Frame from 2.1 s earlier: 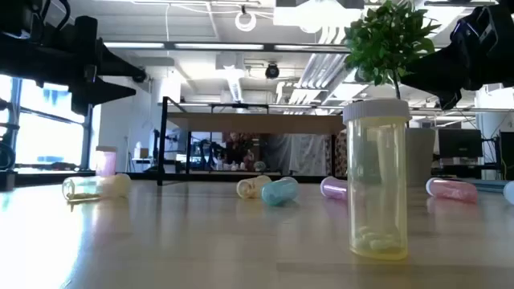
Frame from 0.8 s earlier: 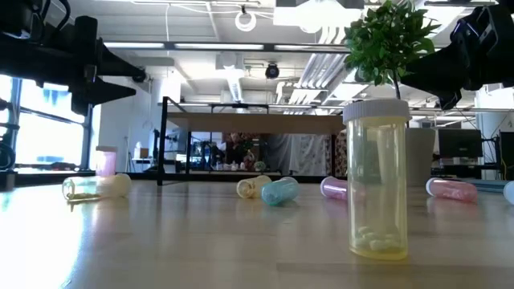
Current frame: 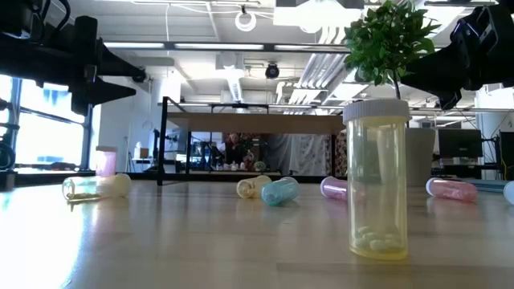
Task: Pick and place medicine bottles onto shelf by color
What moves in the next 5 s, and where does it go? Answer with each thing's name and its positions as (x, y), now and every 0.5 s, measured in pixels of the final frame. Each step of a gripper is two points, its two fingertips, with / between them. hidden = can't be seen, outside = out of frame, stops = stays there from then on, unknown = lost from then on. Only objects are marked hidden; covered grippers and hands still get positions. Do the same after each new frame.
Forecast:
pink pill bottle: (106, 169) (106, 169) (106, 169) (106, 169) (106, 169) (106, 169) (106, 169) (106, 169) (106, 169) (124, 150) (153, 120)
robot's left gripper: (138, 91)/(145, 75) (138, 91)/(145, 75) (139, 90)/(145, 74) (140, 74)/(143, 50) (140, 29)/(140, 4) (139, 75)/(135, 56) (128, 115)/(119, 107) (126, 143)/(117, 141) (122, 164)/(114, 166) (124, 164)/(120, 165) (129, 158)/(126, 157)

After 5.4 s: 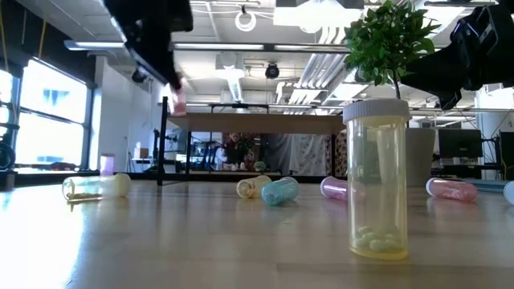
pink pill bottle: (177, 96) (191, 90) (205, 84) (207, 94) (205, 107) stops
robot's left gripper: (185, 92)/(185, 89) (207, 50)/(210, 49) (205, 74)/(209, 73) (203, 98)/(207, 98) (201, 104)/(204, 103) (203, 108)/(206, 108) (200, 111)/(204, 110) (199, 110)/(207, 110) (208, 84)/(216, 83) (224, 54)/(231, 48) (232, 48)/(238, 37)
robot's right gripper: (403, 71)/(398, 82) (403, 71)/(398, 82) (403, 71)/(398, 82) (403, 71)/(398, 82) (403, 71)/(398, 82) (403, 71)/(398, 82) (403, 71)/(398, 82) (403, 70)/(399, 83) (401, 68)/(398, 80) (404, 28)/(399, 44) (405, 19)/(400, 36)

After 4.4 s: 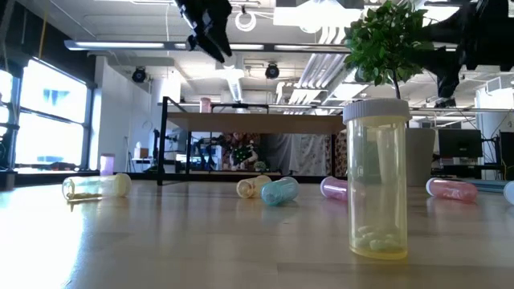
robot's left gripper: (221, 59)/(228, 54) (230, 48)/(236, 38) (236, 44)/(240, 28) (222, 16)/outside outside (194, 4)/outside (191, 11)/outside (190, 12)/outside (190, 15)/outside (191, 17)/outside (191, 18)/outside
robot's right gripper: (402, 36)/(398, 52) (406, 21)/(400, 38) outside/(393, 16) outside/(370, 3) outside (388, 7)/(376, 46) outside/(357, 50) (382, 14)/(341, 76) (394, 37)/(342, 95) (388, 43)/(335, 92) (386, 74)/(326, 112)

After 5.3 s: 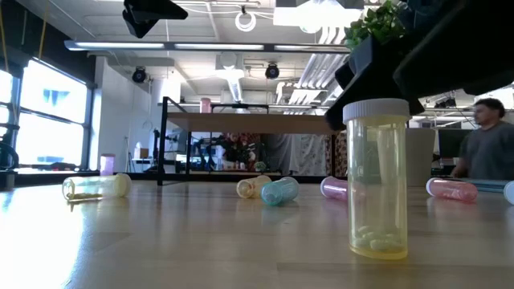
yellow pill bottle: (377, 179) (377, 179) (376, 171) (355, 139) (266, 75) (212, 66) (211, 64) (225, 52) (240, 36) (261, 47) (263, 54)
robot's left gripper: (191, 18)/outside (191, 18)/outside (191, 18)/outside (191, 18)/outside (190, 26)/(190, 7) (188, 35)/(191, 21) (183, 31)/(187, 18) stops
robot's right gripper: (402, 94)/(336, 126) (416, 131)/(341, 153) (381, 154)/(341, 164) (350, 108)/(325, 126) (248, 45)/(244, 70) (195, 56)/(198, 66) (201, 57)/(204, 64) (217, 42)/(219, 46) (231, 24)/(233, 29) (253, 40)/(255, 45) (256, 48)/(259, 50)

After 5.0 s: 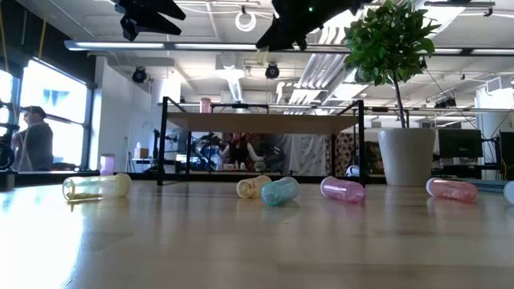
yellow pill bottle: (263, 54) (252, 83) (247, 100) (244, 107) stops
robot's left gripper: (182, 33)/(187, 21) (179, 38)/(186, 28) (178, 41)/(185, 33) (178, 41)/(185, 33) (178, 41)/(185, 33) (178, 41)/(186, 32) (178, 41)/(186, 32) (178, 41)/(185, 32) (171, 52)/(178, 45) (143, 78)/(152, 73) (115, 103)/(129, 100)
robot's right gripper: (256, 48)/(259, 50) (246, 79)/(248, 80) (240, 95)/(243, 96) (239, 104)/(241, 105) (239, 106)/(241, 107) (238, 106)/(241, 107) (238, 106)/(241, 107) (238, 106)/(242, 107) (238, 94)/(243, 96) (245, 75)/(249, 77) (259, 69)/(264, 72)

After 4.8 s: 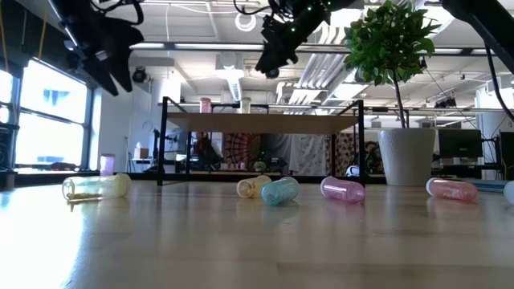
robot's left gripper: (117, 94)/(130, 91) (105, 114)/(120, 112) (98, 122)/(114, 117) (52, 116)/(77, 107) outside outside outside outside outside outside (105, 87)/(114, 73)
robot's right gripper: (255, 69)/(260, 72) (261, 71)/(266, 74) (263, 73)/(267, 76) (263, 73)/(268, 76) (264, 75)/(269, 79) (261, 74)/(266, 78) (261, 74)/(266, 79) (262, 75)/(268, 80) (262, 75)/(268, 80) (262, 65)/(267, 70) (262, 55)/(266, 63)

